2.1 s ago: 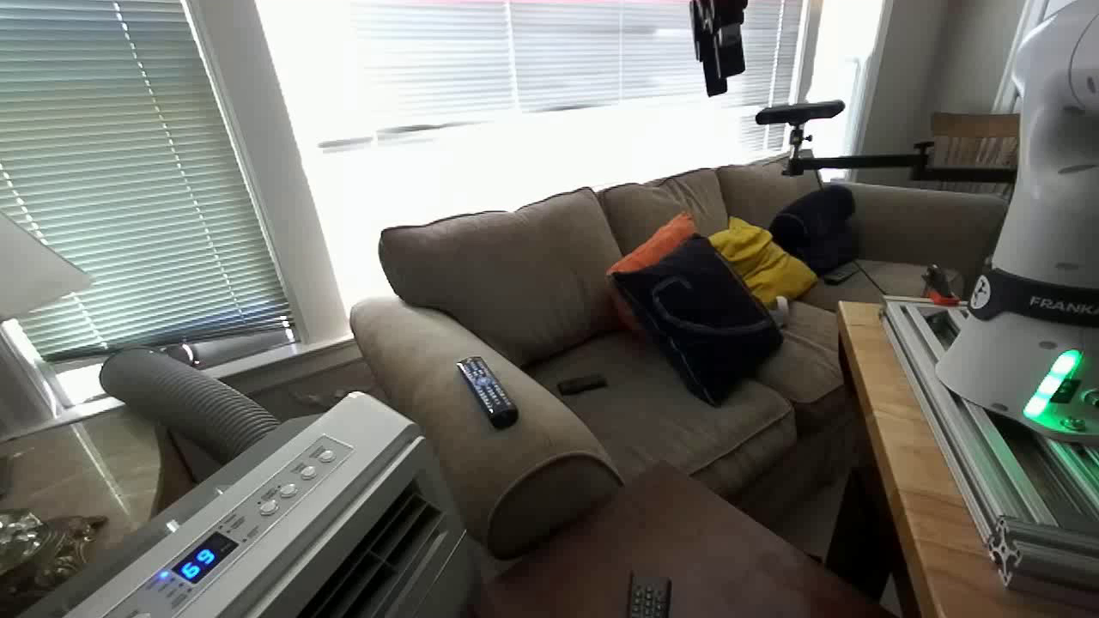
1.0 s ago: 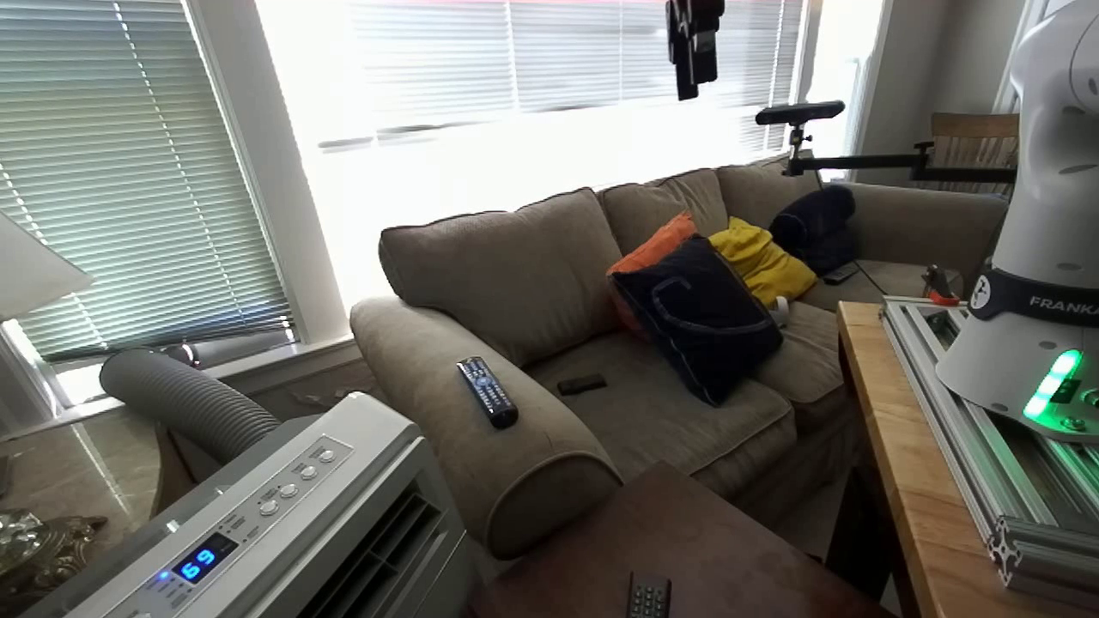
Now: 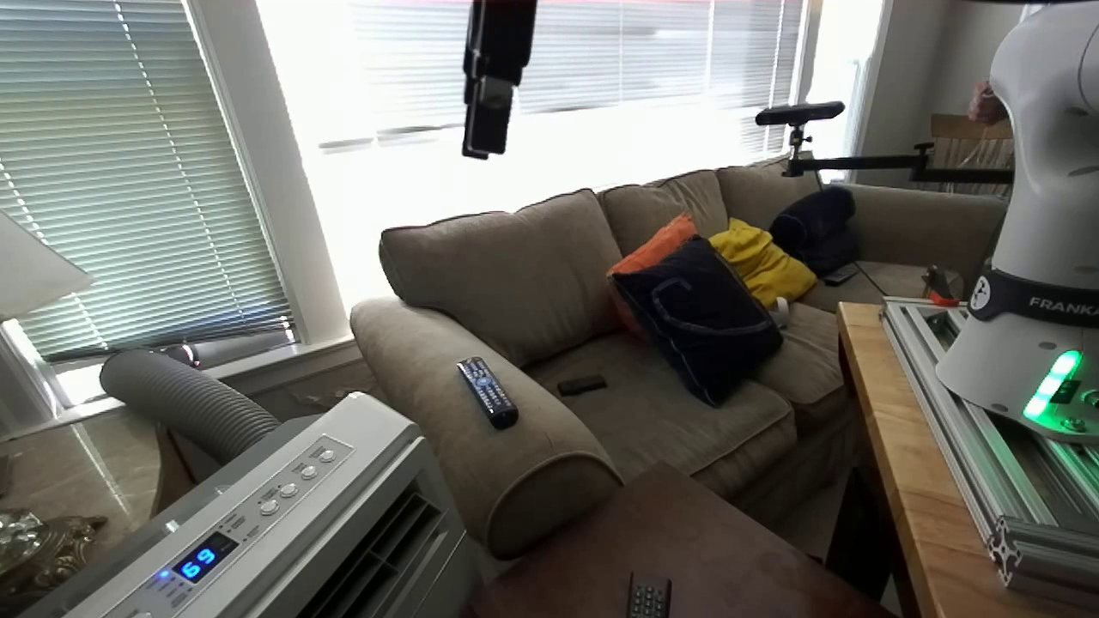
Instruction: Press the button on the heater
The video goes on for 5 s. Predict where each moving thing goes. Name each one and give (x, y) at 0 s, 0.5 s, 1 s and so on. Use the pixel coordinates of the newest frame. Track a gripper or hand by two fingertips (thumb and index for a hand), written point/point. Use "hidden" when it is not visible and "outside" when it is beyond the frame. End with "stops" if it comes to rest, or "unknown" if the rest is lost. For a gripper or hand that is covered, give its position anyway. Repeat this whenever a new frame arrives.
white VR controller: hidden (950, 100) hidden hidden hidden (996, 144) (979, 156) (966, 172) (955, 182) (945, 185) hidden
human hand: (986, 86)/(975, 96) (936, 96)/(919, 103) outside outside outside outside outside (956, 177)/(941, 187) (946, 184)/(932, 192) (937, 182)/(924, 191) (928, 193)/(918, 201)
gripper: (474, 156)/(483, 152) (296, 221)/(255, 236) (206, 265)/(116, 305) (205, 259)/(115, 297) (202, 292)/(130, 348) (83, 424)/outside outside outside outside outside outside

